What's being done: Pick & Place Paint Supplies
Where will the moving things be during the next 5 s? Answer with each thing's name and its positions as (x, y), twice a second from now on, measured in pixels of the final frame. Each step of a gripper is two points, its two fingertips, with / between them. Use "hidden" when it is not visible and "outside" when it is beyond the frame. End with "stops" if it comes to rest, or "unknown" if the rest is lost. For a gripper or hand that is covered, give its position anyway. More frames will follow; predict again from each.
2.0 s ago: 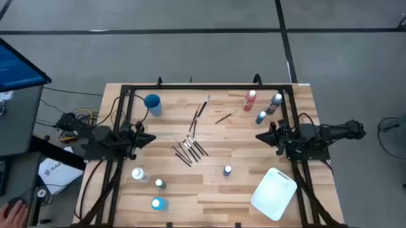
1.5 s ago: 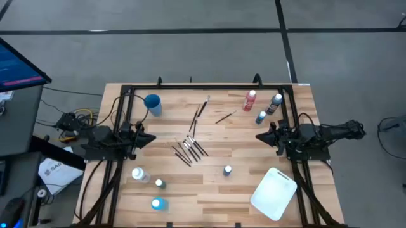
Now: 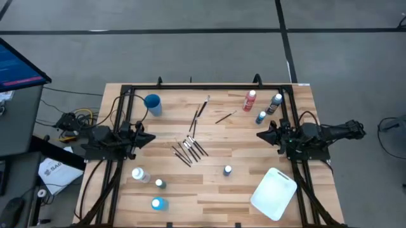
robot's right gripper: (257, 134)/(257, 134) (263, 130)/(263, 130) (280, 99)/(285, 95) (279, 95)/(288, 93) (279, 94)/(288, 92) (272, 105)/(280, 102) (263, 114)/(270, 110) (260, 117)/(267, 112) (259, 116)/(264, 113) (260, 116)/(263, 114) (258, 131)/(261, 128)

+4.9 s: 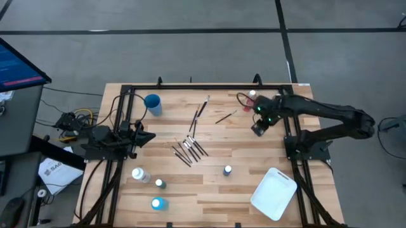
small light blue paint bottle: hidden (257, 161) (267, 184) (265, 190) (262, 194) stops
robot's right gripper: (258, 127)/(261, 125) (259, 159)/(261, 156) (270, 181)/(271, 177) (269, 191)/(271, 187) (262, 195)/(263, 191) (261, 196)/(263, 190) (259, 195)/(261, 185) (239, 176)/(239, 166) (232, 172)/(231, 161) (229, 174)/(227, 163) (227, 174)/(226, 165)

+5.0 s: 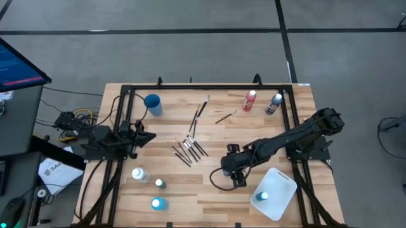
small dark blue paint bottle: (227, 170) (227, 170) (233, 174) (256, 174) (270, 176) (274, 184) (275, 193) (272, 201) (267, 204) (264, 205) (261, 204)
robot's right gripper: (227, 174)/(226, 165) (228, 171)/(227, 166) (233, 174)/(233, 169) (257, 176)/(257, 171) (271, 175)/(272, 170) (270, 183)/(271, 178) (275, 195)/(277, 190) (272, 202)/(274, 197) (267, 205)/(269, 199) (264, 206)/(266, 201) (261, 204)/(263, 198)

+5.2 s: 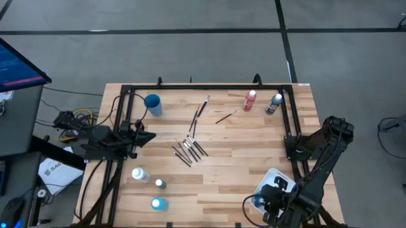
robot's right gripper: (261, 203)/(263, 197) (259, 203)/(261, 197) (259, 203)/(262, 196) (258, 201)/(260, 193) (248, 154)/(252, 147) (247, 114)/(255, 105) (248, 98)/(256, 90) (247, 93)/(255, 87) (249, 95)/(256, 89) stops

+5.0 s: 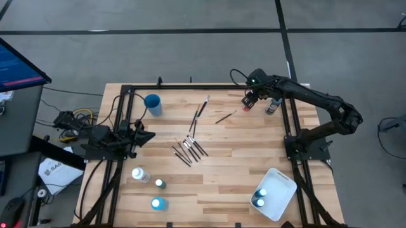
large red paint bottle: (249, 101) (249, 101) (248, 102) (243, 115) (238, 129) (238, 149) (248, 160) (260, 169) (272, 168) (278, 171) (276, 175)
robot's right gripper: (249, 95)/(254, 91) (250, 94)/(253, 91) (248, 95)/(251, 92) (242, 104)/(244, 100) (237, 124)/(239, 120) (239, 143)/(241, 139) (250, 157)/(251, 152) (265, 160)/(266, 155) (277, 159)/(278, 155) (281, 164)/(283, 160) (279, 170)/(281, 165)

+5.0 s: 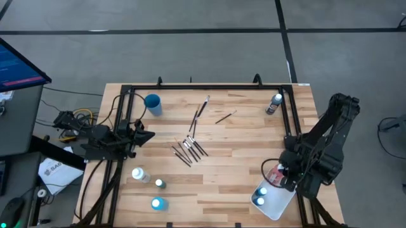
robot's right gripper: (279, 170)/(281, 165) (275, 172)/(277, 166) (275, 173)/(278, 166) (275, 173)/(279, 165) (274, 175)/(278, 166) (272, 161)/(277, 151) (267, 111)/(277, 106) (278, 94)/(288, 91) (276, 93)/(286, 90) (273, 97)/(281, 95) (274, 98)/(279, 96)

